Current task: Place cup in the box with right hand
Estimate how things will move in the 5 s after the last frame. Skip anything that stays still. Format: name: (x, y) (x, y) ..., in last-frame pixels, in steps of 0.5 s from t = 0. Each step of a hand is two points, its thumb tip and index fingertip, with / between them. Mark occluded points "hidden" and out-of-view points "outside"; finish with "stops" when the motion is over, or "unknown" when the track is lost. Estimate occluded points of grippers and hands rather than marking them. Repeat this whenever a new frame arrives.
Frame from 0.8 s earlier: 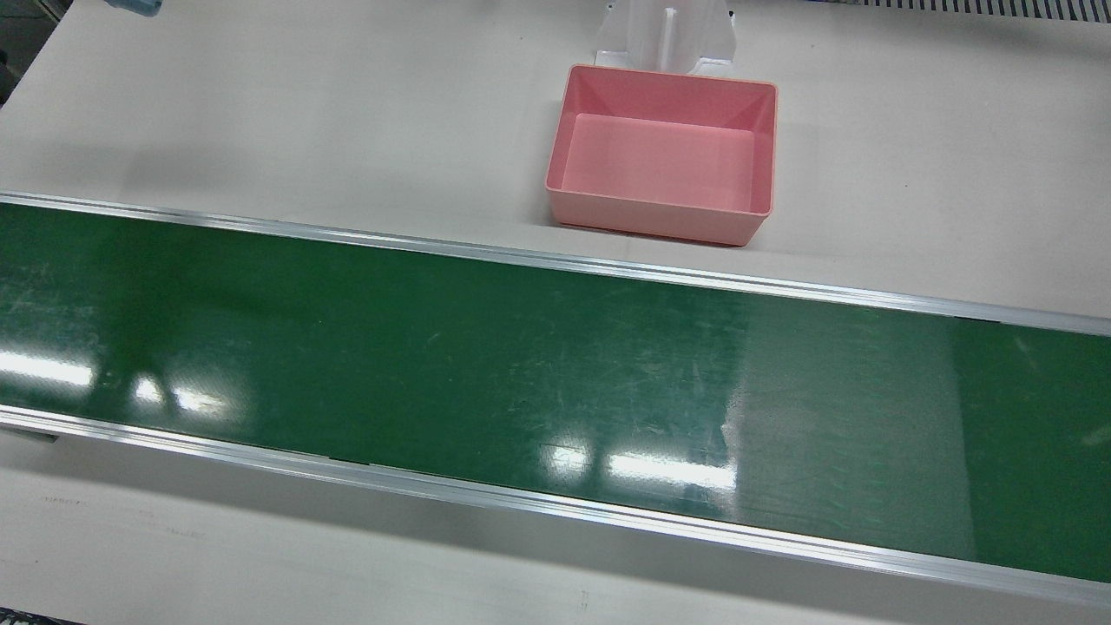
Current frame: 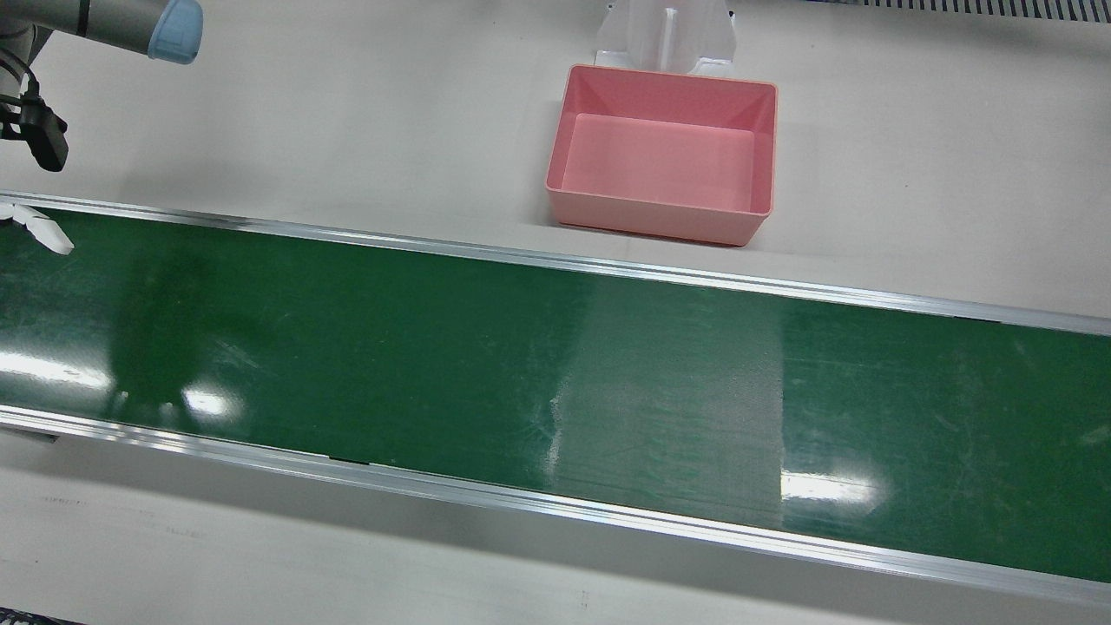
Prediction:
light blue plastic cup: hidden hidden hidden hidden hidden (774, 398) (657, 382) (539, 365) (436, 352) (334, 339) (240, 326)
five-fingered robot hand: (69, 250)/(0, 358) (78, 257)/(8, 372) (88, 257)/(21, 379) (100, 251)/(37, 380) (112, 245)/(53, 381) (118, 244)/(60, 382) (118, 249)/(59, 383) (118, 254)/(58, 384) (131, 252)/(71, 383) (145, 249)/(87, 382) (156, 257)/(101, 383)

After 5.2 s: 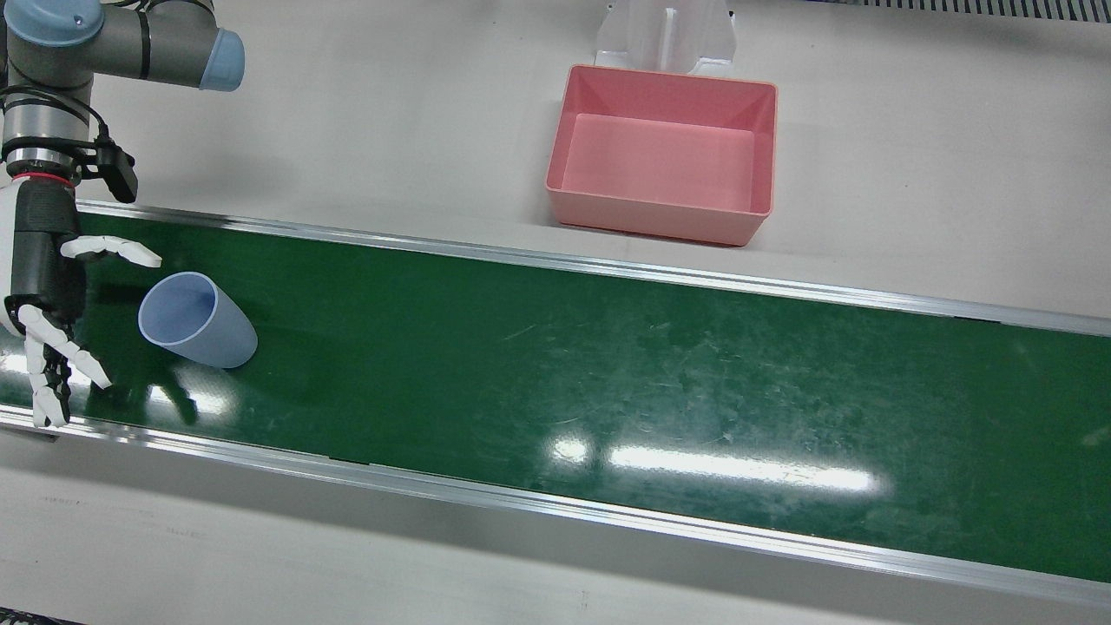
light blue plastic cup: (196, 319) (145, 273) (93, 227) (87, 177) (361, 100) (574, 50) (594, 86) (613, 122) stops
five-fingered robot hand: (160, 262)/(108, 384) (145, 221)/(106, 338) (130, 180)/(104, 293) (152, 134)/(142, 240) (390, 65)/(419, 143) (567, 14)/(623, 74) (551, 22)/(594, 95) (535, 30)/(565, 115) (202, 180)/(157, 270) (57, 232)/(0, 326) (45, 227)/(0, 323)

